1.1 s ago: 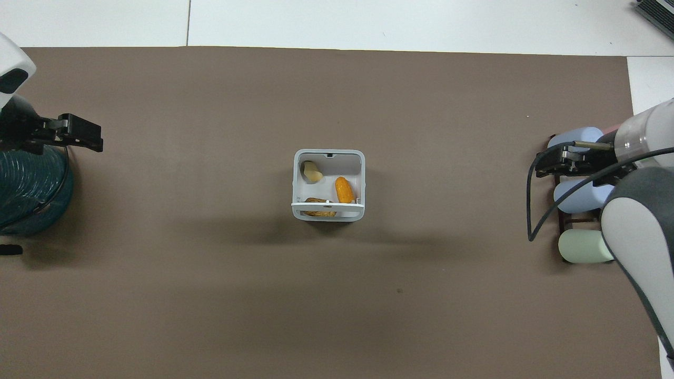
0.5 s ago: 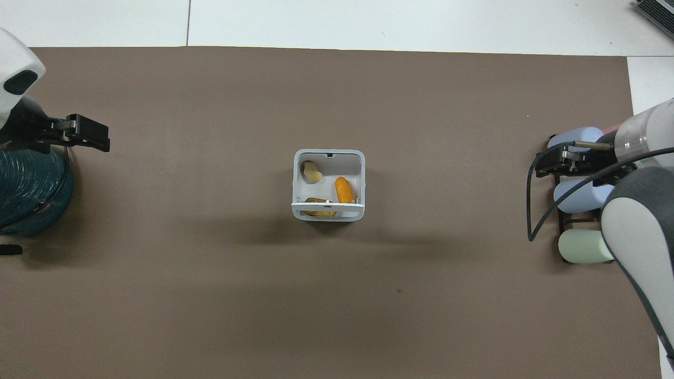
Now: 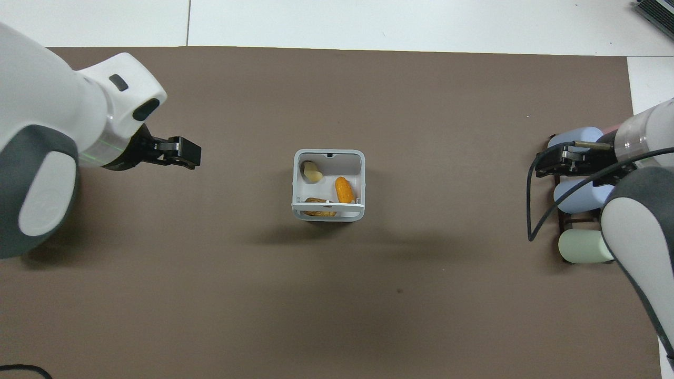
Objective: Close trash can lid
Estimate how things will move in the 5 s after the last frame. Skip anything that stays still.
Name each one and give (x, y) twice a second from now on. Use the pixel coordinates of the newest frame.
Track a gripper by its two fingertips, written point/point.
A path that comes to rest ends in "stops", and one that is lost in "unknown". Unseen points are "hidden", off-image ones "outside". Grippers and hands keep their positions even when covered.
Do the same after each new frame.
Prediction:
white trash can lid: (329, 207) (329, 207) (329, 207) (329, 207) (329, 200) (329, 188) stops
left gripper: (198, 160)/(196, 166) (270, 192)/(270, 200) (295, 209)/(295, 218) (332, 228)/(332, 236) (350, 206)/(351, 215) (349, 174)/(351, 182) (351, 165)/(353, 173) (352, 158)/(354, 165) (352, 158)/(354, 165) (352, 158)/(354, 165) (340, 140)/(342, 147)

